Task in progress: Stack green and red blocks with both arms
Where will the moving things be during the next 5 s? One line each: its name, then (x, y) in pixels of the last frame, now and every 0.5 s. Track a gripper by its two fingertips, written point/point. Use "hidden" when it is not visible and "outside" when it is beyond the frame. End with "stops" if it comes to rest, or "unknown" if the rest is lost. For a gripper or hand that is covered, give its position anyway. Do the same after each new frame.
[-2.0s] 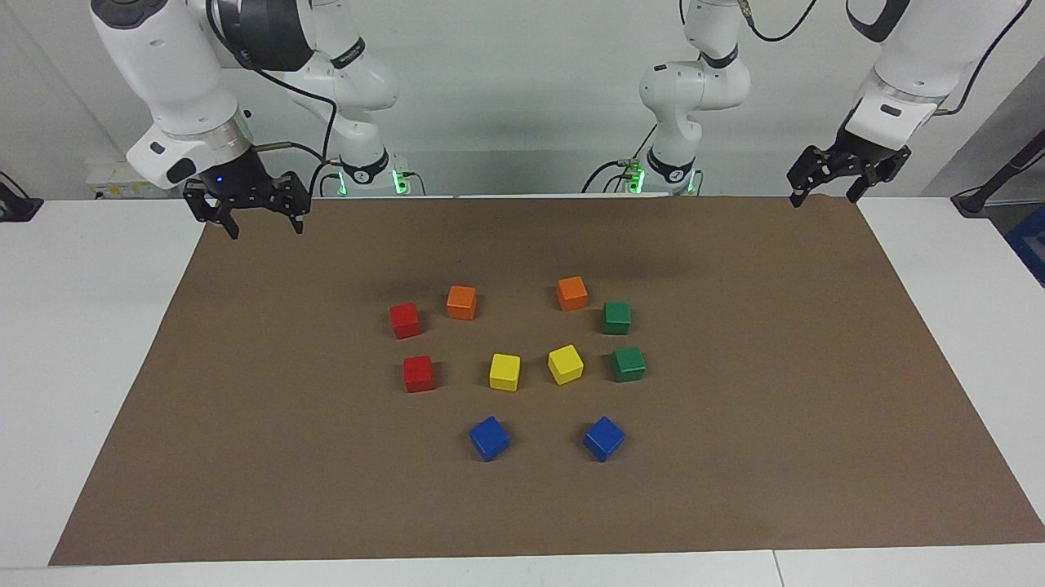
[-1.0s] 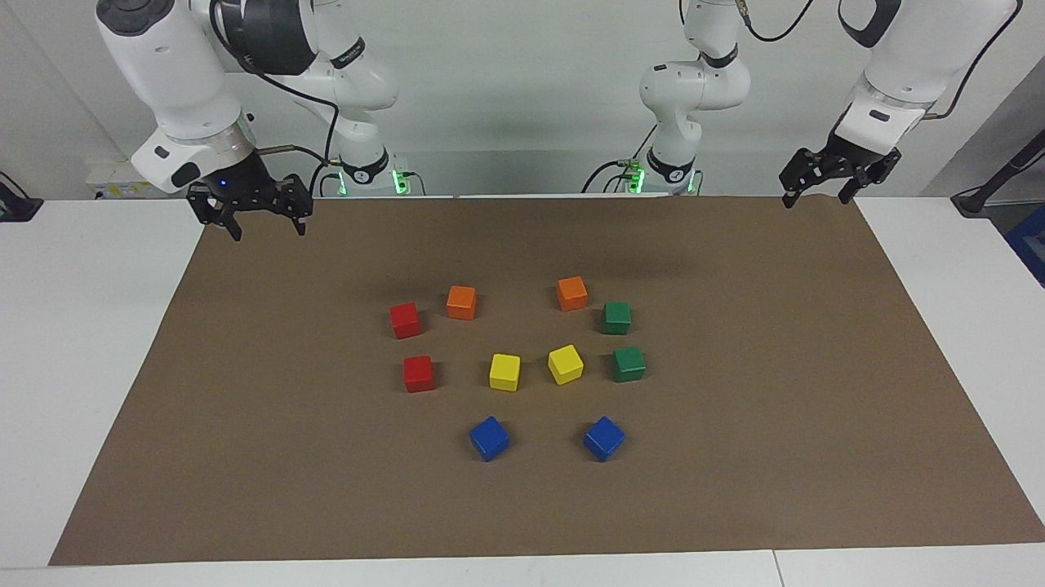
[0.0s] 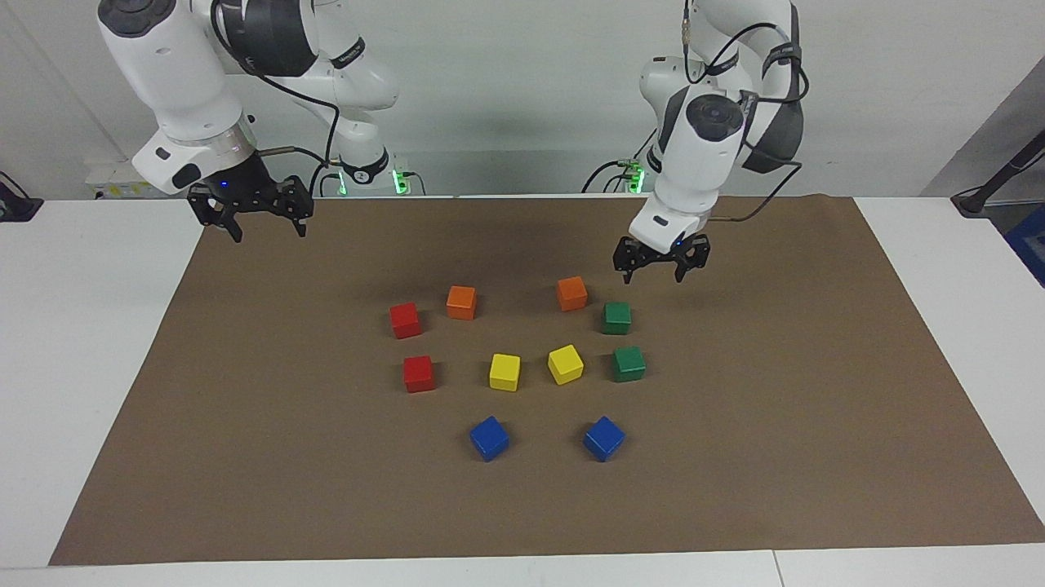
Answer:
red block: (405, 320) (405, 320) (405, 320) (405, 320) (405, 320) (405, 320) (405, 320) (405, 320) (404, 320) (387, 324) (289, 346)
green block: (616, 318) (616, 318) (616, 318) (616, 318) (615, 318) (613, 319) (633, 315) (722, 283) (790, 268) (782, 286) (779, 290)
robot's left gripper: (629, 281)/(676, 279) (612, 300)/(657, 299) (602, 310)/(645, 309) (590, 317)/(632, 317) (591, 319)/(628, 320) (597, 323)/(622, 323) (611, 325)/(635, 324) (713, 276)/(739, 275) (774, 268)/(800, 270) (768, 288)/(792, 290) (765, 293)/(788, 292)
robot's right gripper: (241, 237)/(300, 233) (245, 237)/(303, 233) (268, 247)/(325, 243) (328, 277)/(380, 273) (350, 299)/(399, 293) (368, 312)/(415, 305) (377, 323)/(421, 315) (381, 323)/(424, 316) (388, 320)/(426, 313) (377, 321)/(403, 317) (279, 344)/(307, 341)

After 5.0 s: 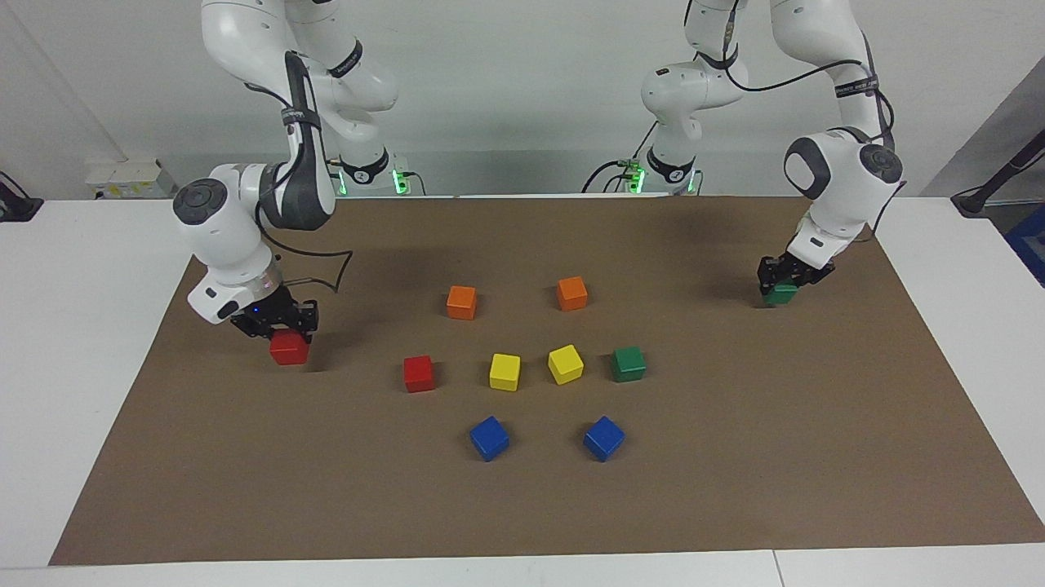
red block: (418, 373) (418, 373) (418, 373) (418, 373) (418, 373) (418, 373) (418, 373) (418, 373) (403, 364) (355, 333) (257, 345)
green block: (629, 364) (629, 364) (629, 364) (629, 364) (629, 364) (629, 364) (629, 364) (629, 364) (629, 363) (632, 362) (711, 323)
robot's left gripper: (766, 293)/(789, 293) (760, 297)/(782, 295) (759, 297)/(786, 296) (776, 291)/(819, 291) (712, 317)/(761, 316) (650, 352)/(697, 349) (624, 372)/(669, 368) (603, 371)/(646, 366) (608, 368)/(646, 364) (615, 365)/(640, 362) (689, 328)/(715, 324)
robot's right gripper: (280, 343)/(308, 340) (287, 352)/(314, 349) (295, 355)/(321, 352) (284, 355)/(327, 350) (273, 322)/(326, 315) (364, 338)/(417, 335) (381, 371)/(431, 368) (391, 378)/(438, 374) (401, 375)/(431, 372) (350, 331)/(381, 329) (233, 343)/(264, 339)

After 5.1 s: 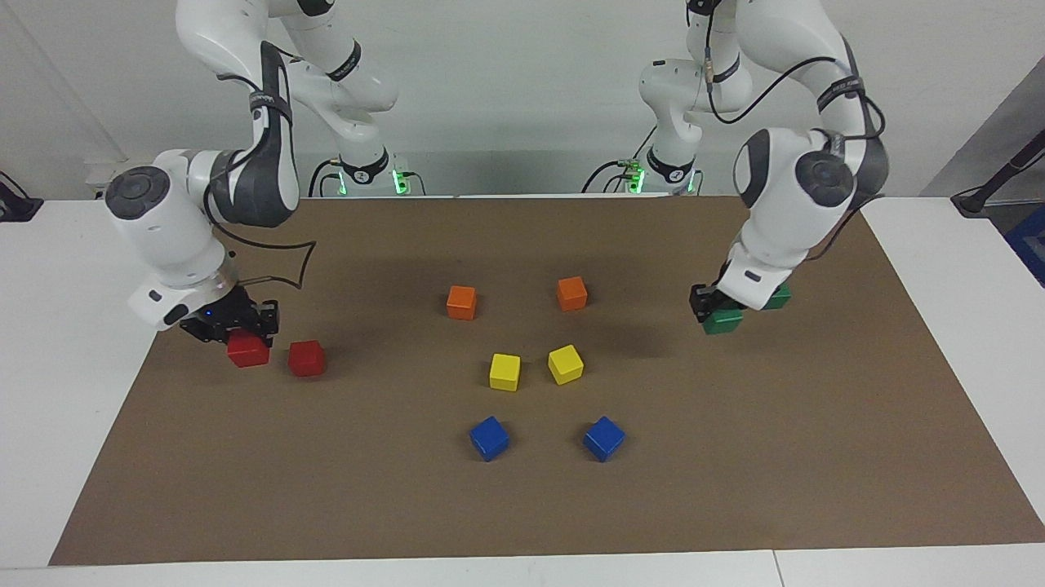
red block: (247, 347) (284, 346) (292, 346) stops
green block: (720, 318) (794, 271) (801, 274) (790, 282) stops
robot's left gripper: (702, 318)/(729, 314) (773, 270)/(799, 269) (780, 278)/(804, 277) (769, 287)/(793, 286) (769, 287)/(791, 286) (772, 286)/(795, 286) (773, 285)/(798, 285) (767, 282)/(807, 282) (785, 267)/(827, 268) (815, 217)/(862, 216) (814, 194)/(865, 192)
robot's right gripper: (236, 347)/(267, 343) (273, 346)/(302, 341) (280, 349)/(309, 343) (283, 350)/(311, 344) (282, 348)/(310, 343) (284, 348)/(312, 344) stops

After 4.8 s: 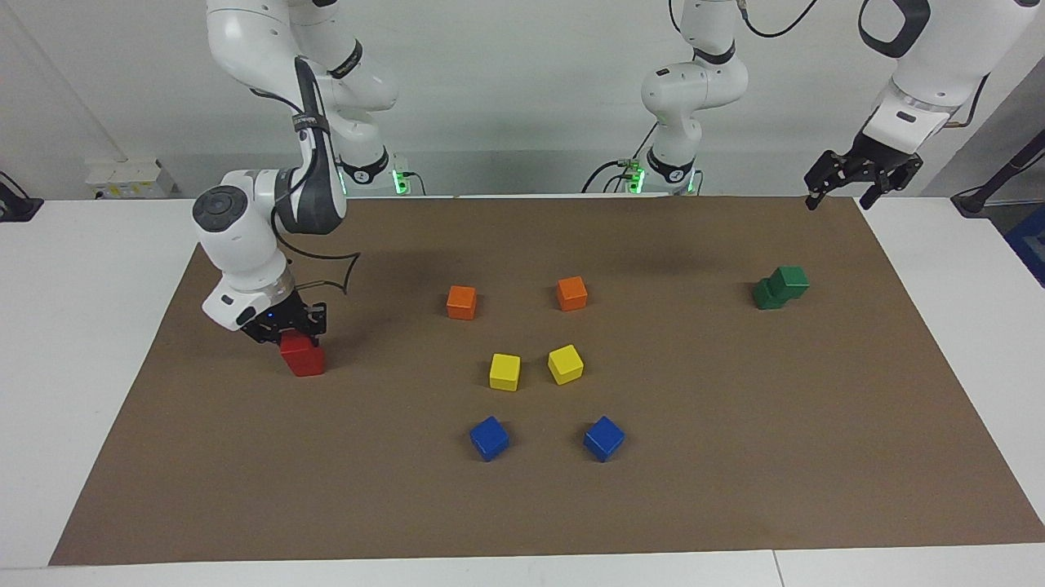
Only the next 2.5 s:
robot's left gripper: (814, 204)/(864, 203) (805, 195)/(856, 192) (793, 197)/(846, 197) (799, 204)/(852, 203) stops
robot's right gripper: (286, 348)/(314, 344) (272, 347)/(321, 340) (245, 324)/(301, 316) (228, 235)/(290, 227) stops

